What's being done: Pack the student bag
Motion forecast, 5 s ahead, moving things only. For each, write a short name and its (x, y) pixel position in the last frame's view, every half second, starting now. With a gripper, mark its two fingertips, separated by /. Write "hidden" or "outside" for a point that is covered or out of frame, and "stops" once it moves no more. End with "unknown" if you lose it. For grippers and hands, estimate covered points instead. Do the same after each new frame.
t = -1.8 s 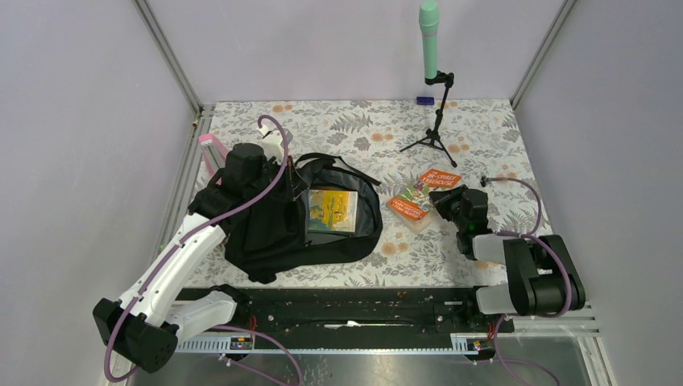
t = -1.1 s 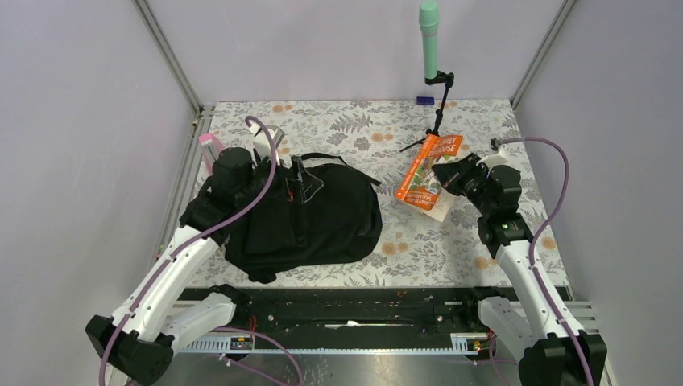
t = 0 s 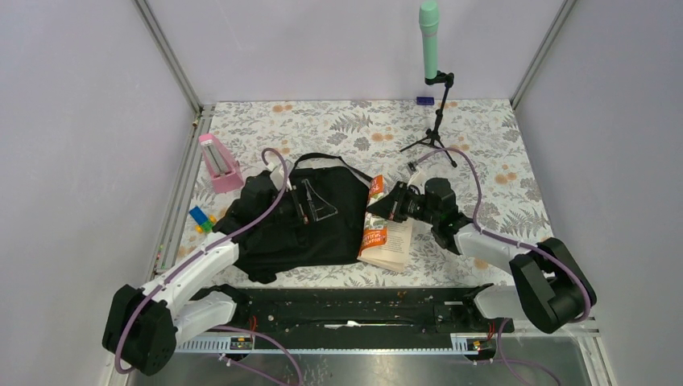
orange Treehouse book: (387, 224) (389, 229) (390, 233) (389, 233) (380, 227) (378, 226) (378, 227) (380, 228) (381, 227) (375, 210) (368, 210)
robot's left gripper: (319, 216)/(336, 211) (337, 228)/(355, 226) (345, 228)/(363, 227) (349, 230)/(366, 230) (347, 227)/(365, 226) (349, 225)/(365, 225) (361, 209)/(377, 211) (364, 211)/(376, 211) (373, 212)/(375, 212) (367, 190)/(370, 191) (351, 189)/(353, 192)
robot's right gripper: (367, 209)/(367, 209) (378, 218)/(388, 221) (402, 234)/(423, 242) (390, 240)/(406, 247) (394, 238)/(394, 238) (393, 235)/(393, 235) (393, 237)/(393, 237) (394, 239)/(394, 239) (394, 240)/(395, 240) (395, 213)/(413, 212) (381, 215)/(391, 203)

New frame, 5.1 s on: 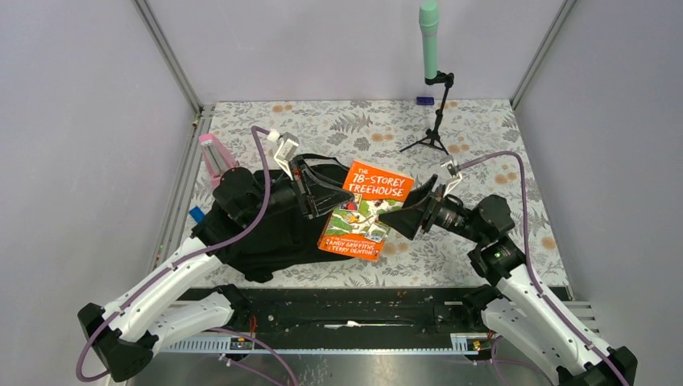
orange Treehouse book: (366, 211) (370, 209) (385, 209) (411, 213) (429, 216) (413, 213) (378, 204) (350, 211) (334, 228) hidden hidden
robot's left gripper: (352, 190)/(353, 193) (354, 188)/(355, 192) (327, 188)/(349, 200) (331, 219)/(357, 233) (342, 223)/(349, 227) (335, 209)/(335, 209) (326, 208)/(326, 208) (324, 208)/(324, 208) (325, 210)/(325, 210) (330, 212)/(330, 212) (331, 212)/(331, 212)
robot's right gripper: (379, 215)/(387, 201) (374, 211)/(374, 205) (399, 198)/(405, 197) (430, 212)/(438, 213) (429, 215)/(437, 216) (419, 216)/(426, 218) (376, 200)/(381, 202) (350, 208)/(354, 211) (327, 216)/(332, 219) (309, 205)/(314, 208) (330, 214)/(349, 220)

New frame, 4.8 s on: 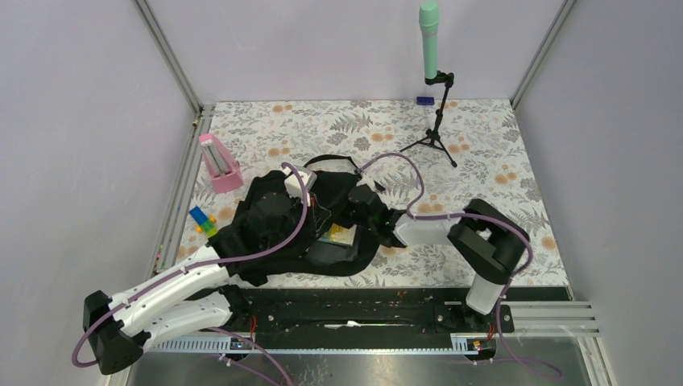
robot's left gripper: (330, 212)/(330, 212) (334, 219)/(343, 225) (322, 203)/(348, 213) (288, 205)/(317, 204) (289, 207)/(319, 206) (302, 181)/(332, 186) (311, 195)/(330, 200) (316, 196)/(321, 198) stops
robot's right gripper: (313, 209)/(326, 214) (371, 214)/(394, 220) (385, 198)/(411, 201) (358, 207)/(365, 207) (369, 227)/(369, 227) (377, 204)/(399, 202) (352, 187)/(368, 187) (342, 183)/(352, 189) (341, 184)/(350, 191) (343, 185)/(343, 185) (350, 186)/(350, 186)

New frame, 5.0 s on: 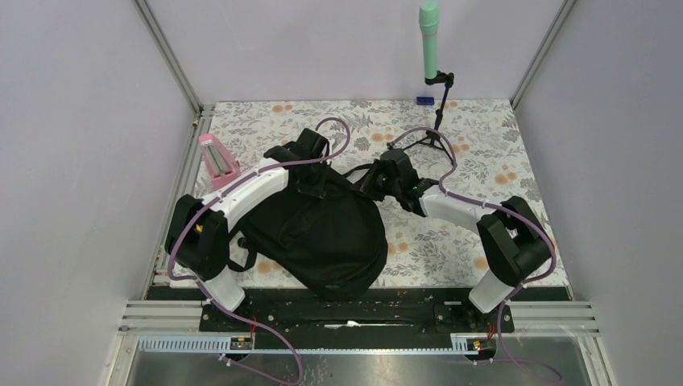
robot's left gripper: (321, 195)/(321, 195) (317, 194)/(317, 194) (316, 193)/(316, 193) (315, 193)/(315, 193) (308, 191)/(308, 191) (304, 189)/(305, 189) (316, 171)/(336, 181) (361, 193)/(370, 218) (372, 212)/(376, 232) (377, 223)/(377, 223) (377, 197)/(377, 197)
robot's right gripper: (352, 187)/(352, 187) (363, 191)/(363, 191) (366, 196)/(366, 196) (375, 203)/(375, 203) (383, 214)/(383, 214) (380, 228)/(380, 228) (382, 229)/(382, 229) (382, 229)/(382, 229) (383, 230)/(383, 230) (384, 231)/(384, 231) (384, 199)/(384, 199)

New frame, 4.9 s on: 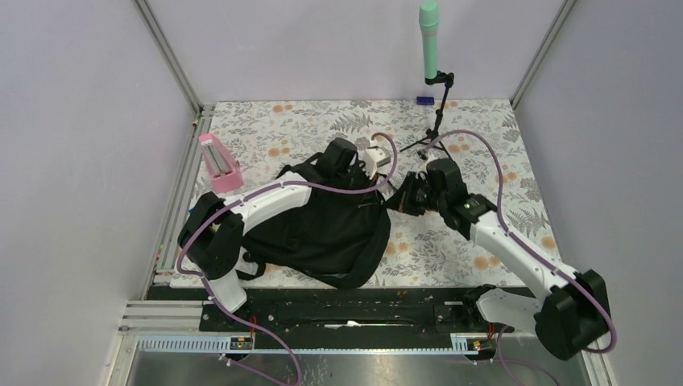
black backpack: (317, 223) (315, 219) (315, 218) (315, 218) (315, 218) (315, 217) (315, 214) (309, 215) (303, 218) (300, 224) (300, 224)
robot's left gripper: (378, 200)/(378, 200) (352, 175)/(365, 188) (346, 152)/(357, 166) (350, 161)/(360, 174) (366, 179)/(367, 180) (362, 171)/(362, 171) (339, 154)/(339, 154) (313, 148)/(313, 148) (295, 153)/(295, 153) (272, 162)/(286, 158) (312, 146)/(328, 158)
robot's right gripper: (385, 204)/(385, 204) (378, 184)/(378, 184) (377, 187)/(377, 187) (377, 187)/(377, 187) (379, 187)/(379, 187) (386, 195)/(386, 195) (388, 198)/(388, 198) (386, 201)/(386, 201) (380, 192)/(380, 192) (367, 170)/(367, 170) (366, 171)/(366, 171)

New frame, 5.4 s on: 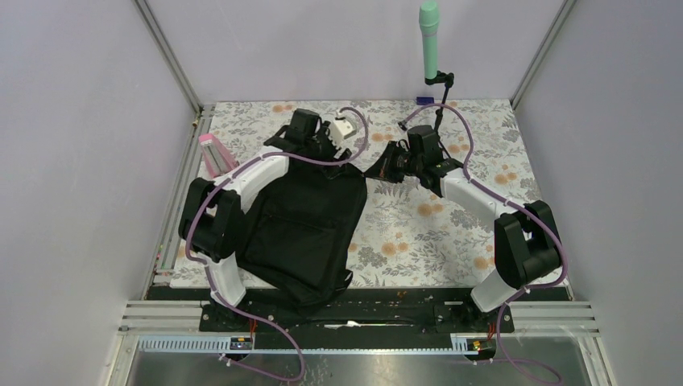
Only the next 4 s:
black backpack: (302, 225) (305, 225) (309, 217) (312, 212) (310, 204) (306, 192) (303, 181) stops
robot's left gripper: (334, 152)/(346, 169) (349, 162)/(349, 162) (339, 146)/(339, 146) (322, 140)/(322, 140) (315, 138)/(315, 138) (275, 118)/(275, 118) (260, 101)/(288, 98) (226, 126)/(259, 117) (202, 184)/(236, 176)
robot's right gripper: (366, 173)/(366, 173) (368, 178)/(368, 178) (370, 178)/(370, 178) (362, 190)/(362, 190) (359, 194)/(359, 194) (375, 196)/(390, 200) (411, 193)/(440, 198) (450, 182)/(484, 186) (467, 189)/(502, 193)

